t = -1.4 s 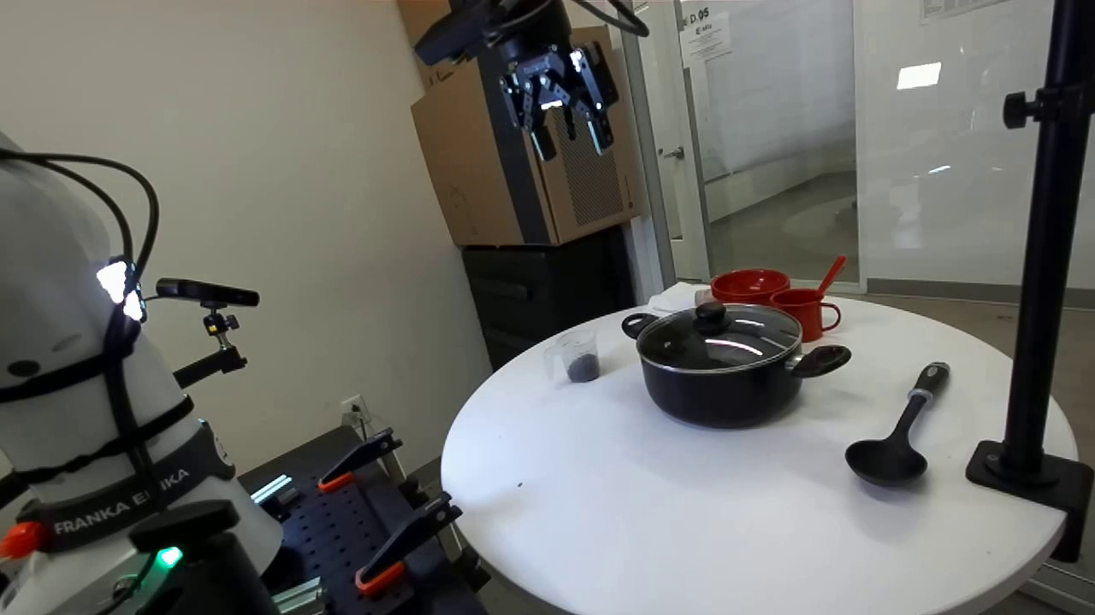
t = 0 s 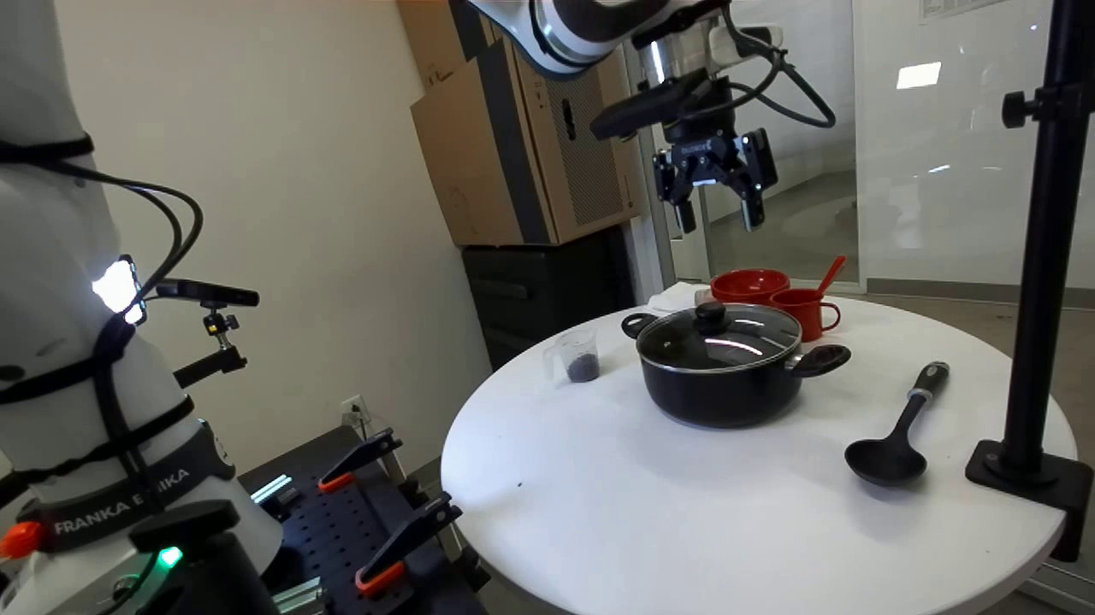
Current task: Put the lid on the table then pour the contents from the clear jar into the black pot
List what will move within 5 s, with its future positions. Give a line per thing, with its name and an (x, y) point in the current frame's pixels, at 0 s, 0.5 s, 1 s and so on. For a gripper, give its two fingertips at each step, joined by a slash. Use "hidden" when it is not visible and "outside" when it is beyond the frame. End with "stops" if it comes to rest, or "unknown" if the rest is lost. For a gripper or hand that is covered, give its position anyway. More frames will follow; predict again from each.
glass lid with black knob: (719, 335) (719, 335) (719, 335) (719, 335) (720, 335) (721, 335) (717, 326) (705, 303) (681, 255) (620, 282) (574, 324)
gripper: (755, 231)/(694, 233) (731, 274)/(677, 273) (733, 296)/(679, 296) (744, 304)/(689, 306) (739, 298)/(686, 301) (740, 315)/(691, 316) (730, 313)/(702, 314) (716, 282)/(689, 283) (691, 230)/(664, 234) (625, 240)/(598, 243) (587, 301)/(558, 305)

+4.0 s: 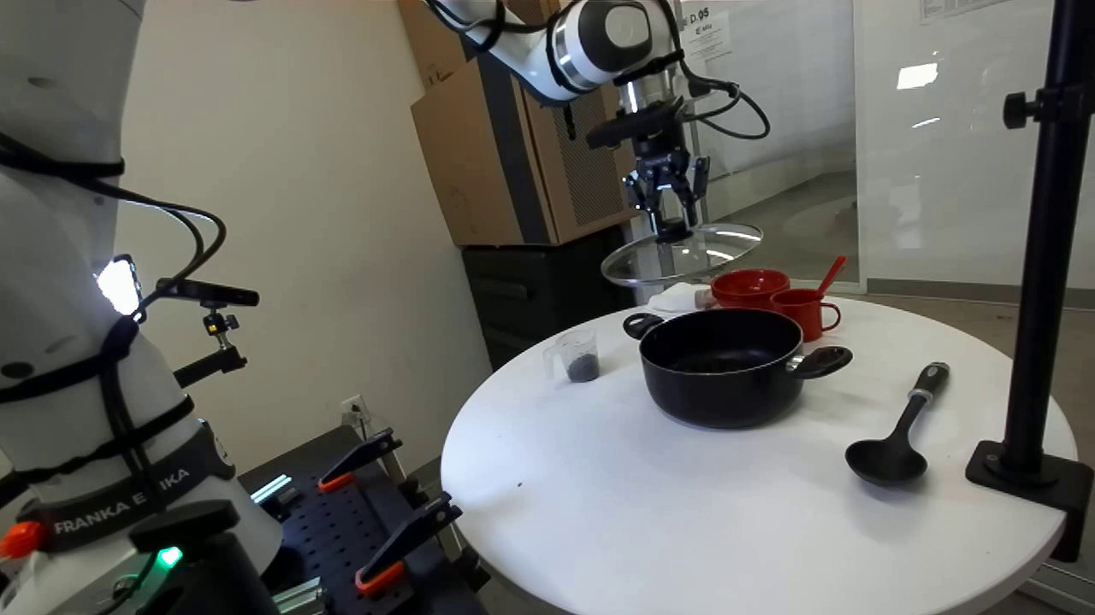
glass lid with black knob: (681, 255) (620, 282) (574, 324) (569, 385) (566, 407) (571, 434) (574, 448) stops
gripper: (691, 230)/(664, 234) (625, 240)/(598, 243) (587, 301)/(558, 305) (580, 357)/(551, 361) (577, 379)/(548, 384) (579, 403)/(552, 409) (584, 423)/(556, 428) (587, 413)/(548, 420) (592, 349)/(541, 352) (597, 275)/(552, 279) (573, 278)/(533, 277)

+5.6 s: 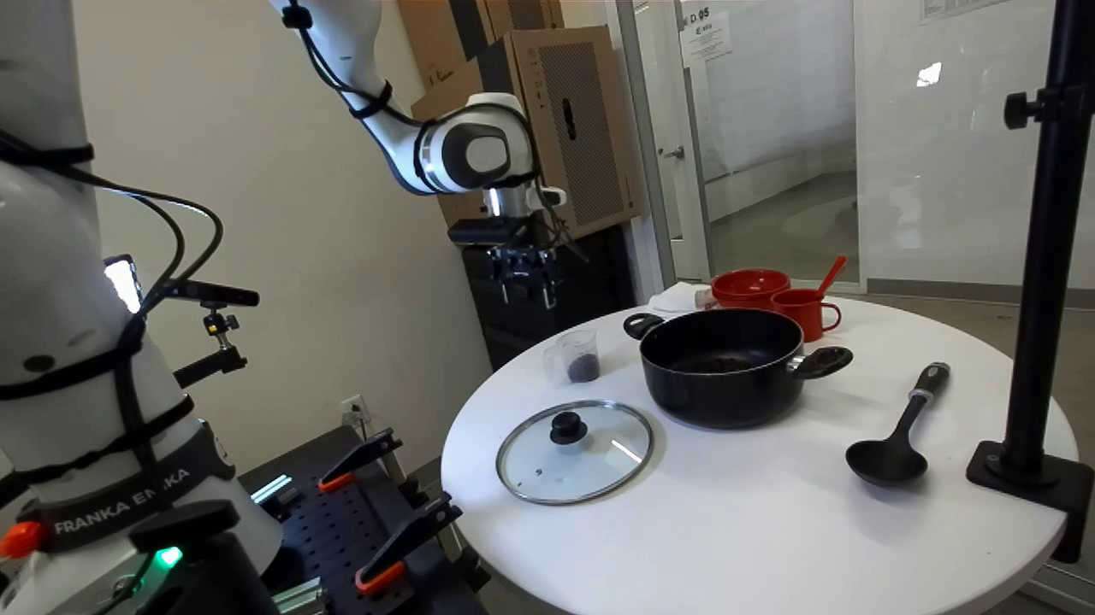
clear plastic jar with handle: (577, 357) (577, 357) (577, 357) (577, 357) (577, 357) (577, 357) (577, 352) (580, 335) (594, 289) (635, 263) (653, 283)
gripper: (551, 305)/(513, 301) (569, 321)/(533, 314) (582, 336)/(549, 326) (562, 325)/(530, 319) (561, 349)/(529, 343) (563, 350)/(541, 346) (559, 349)/(550, 347) (563, 338)/(554, 336) (569, 284)/(561, 281) (622, 256)/(614, 252) (658, 284)/(650, 279)

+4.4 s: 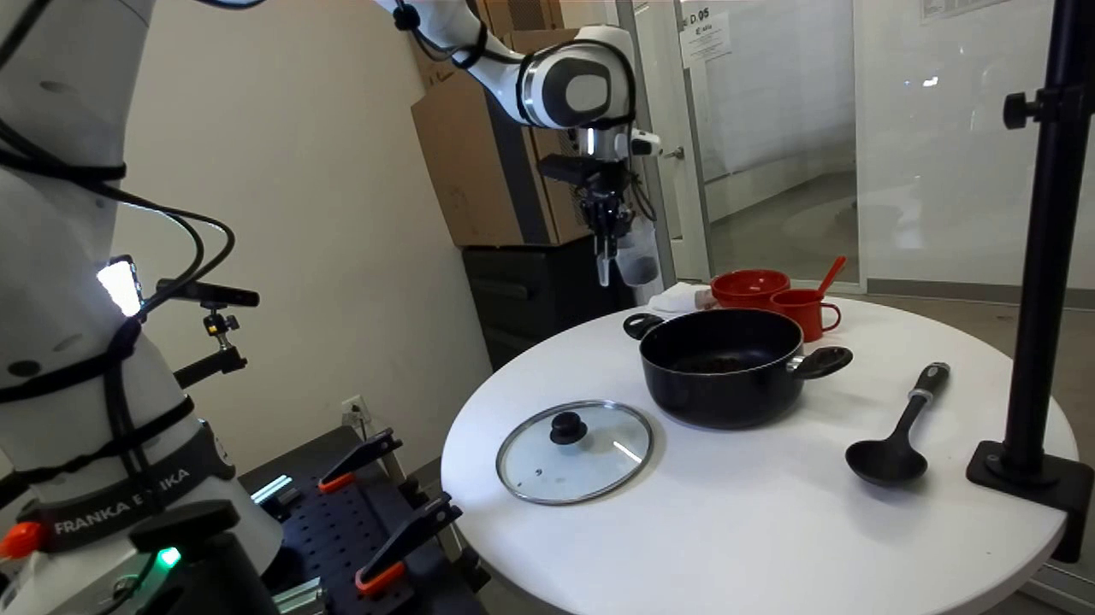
clear plastic jar with handle: (631, 260) (649, 279) (667, 298) (668, 301) (667, 301) (672, 298) (680, 293) hidden hidden hidden (650, 236)
gripper: (610, 258)/(602, 254) (653, 275)/(645, 271) (653, 300)/(647, 292) (645, 287)/(642, 277) (631, 286)/(630, 275) (663, 273)/(666, 260) (668, 265)/(674, 251) (659, 264)/(667, 251) (666, 285)/(675, 273) (645, 271)/(654, 260) (637, 224)/(648, 214)

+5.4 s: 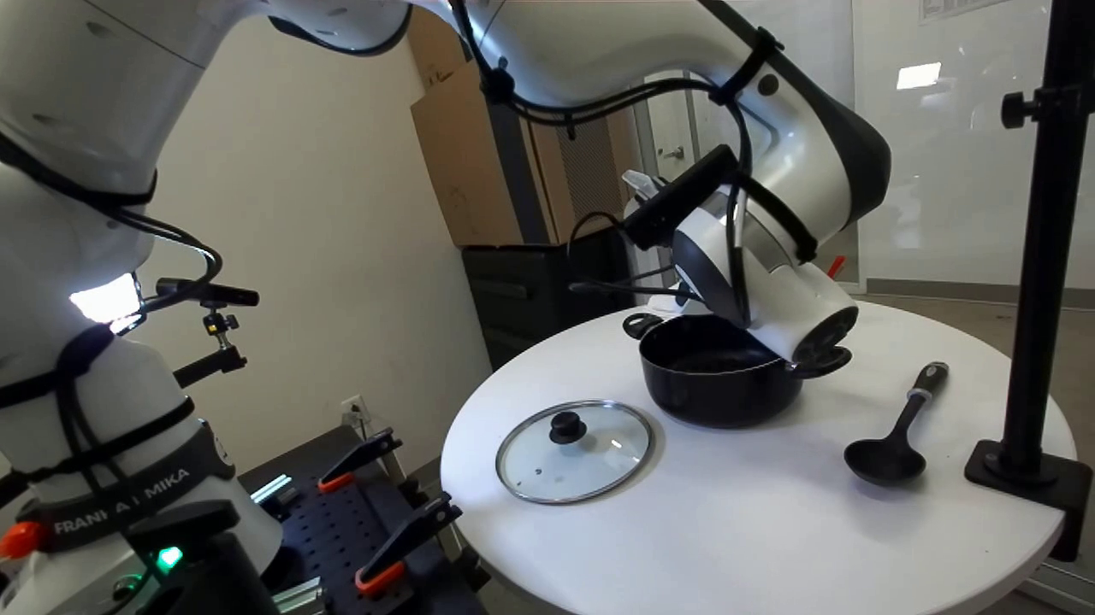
clear plastic jar with handle: (647, 208) (647, 198) (657, 202) (666, 221) (674, 240) (682, 257) (670, 243) (657, 229) (632, 217) (571, 211) (522, 232)
gripper: (635, 199)/(648, 189) (637, 188)/(652, 179) (648, 192)/(663, 183) (641, 217)/(656, 209) (644, 233)/(658, 225) (668, 221)/(683, 214) (673, 209)/(689, 202) (675, 211)/(691, 204) (627, 196)/(640, 187) (559, 174)/(568, 164) (503, 208)/(508, 199)

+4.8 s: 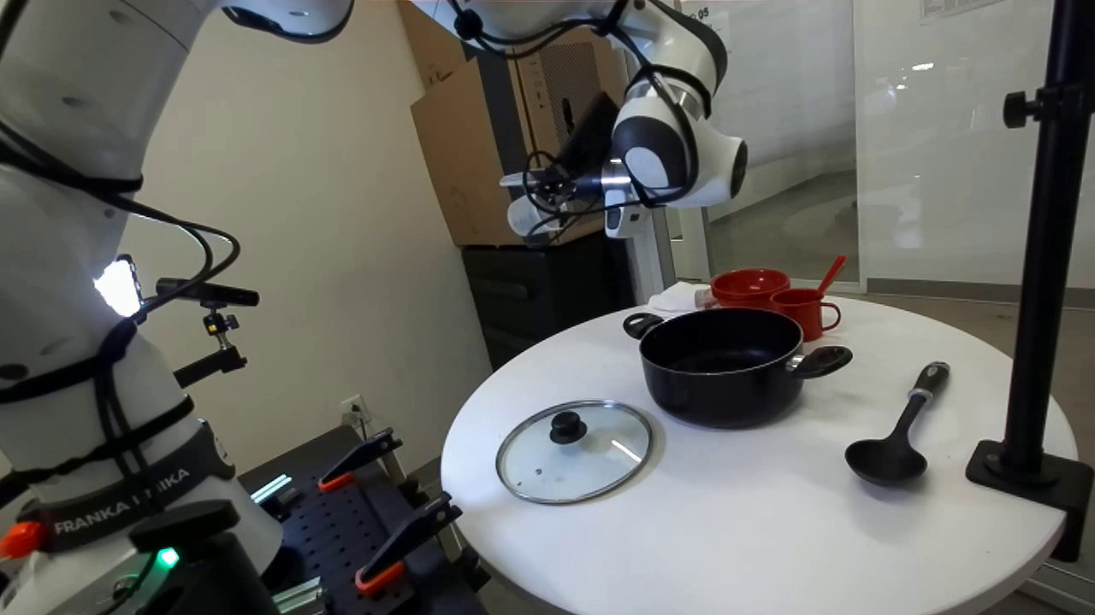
clear plastic jar with handle: (534, 214) (504, 259) (480, 308) (506, 346) (536, 349) (549, 345) (562, 340) (610, 333) (606, 345) (588, 369) (591, 371)
gripper: (522, 190)/(528, 181) (478, 230)/(481, 222) (463, 283)/(461, 277) (486, 323)/(482, 319) (513, 326)/(511, 325) (521, 314)/(522, 315) (534, 321)/(535, 320) (586, 315)/(587, 311) (573, 334)/(574, 330) (554, 364)/(555, 362) (552, 365)/(553, 358)

